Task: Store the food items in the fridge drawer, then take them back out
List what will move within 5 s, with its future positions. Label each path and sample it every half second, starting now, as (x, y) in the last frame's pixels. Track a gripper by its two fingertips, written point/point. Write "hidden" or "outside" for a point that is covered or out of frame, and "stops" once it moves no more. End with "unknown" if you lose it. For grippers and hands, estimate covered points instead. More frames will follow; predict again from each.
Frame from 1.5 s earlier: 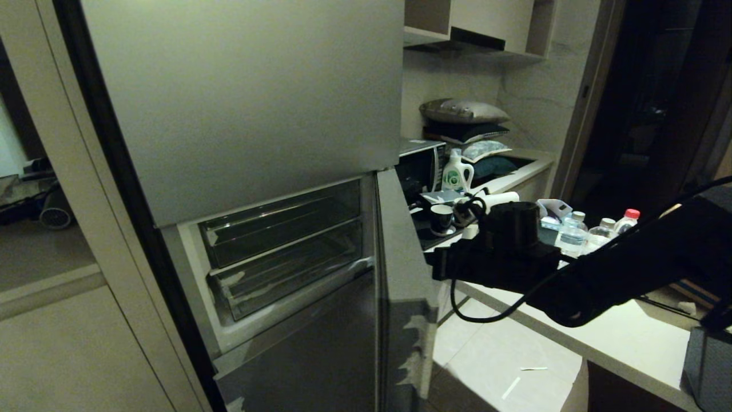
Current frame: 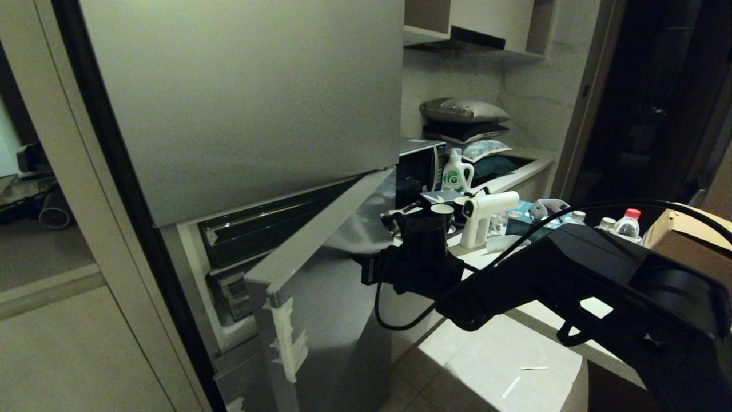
silver middle fridge door with taped handle: (325, 293) (303, 284) (294, 281) (293, 279) (289, 275) (283, 263) stops
robot's left gripper: outside (192, 367)/(193, 369) (253, 323)/(255, 325) (270, 265)/(272, 266) (258, 248)/(260, 248) (238, 243)/(240, 243) (228, 232)/(230, 232) (69, 193)/(73, 193) (8, 380)/(11, 380) outside outside
robot's right gripper: (355, 252)/(355, 252) (333, 236)/(334, 236) (323, 241)/(324, 241) (325, 241)/(326, 241) (342, 259)/(343, 259) (402, 269)/(403, 268) (536, 269)/(537, 269) (684, 350)/(685, 350) outside outside outside

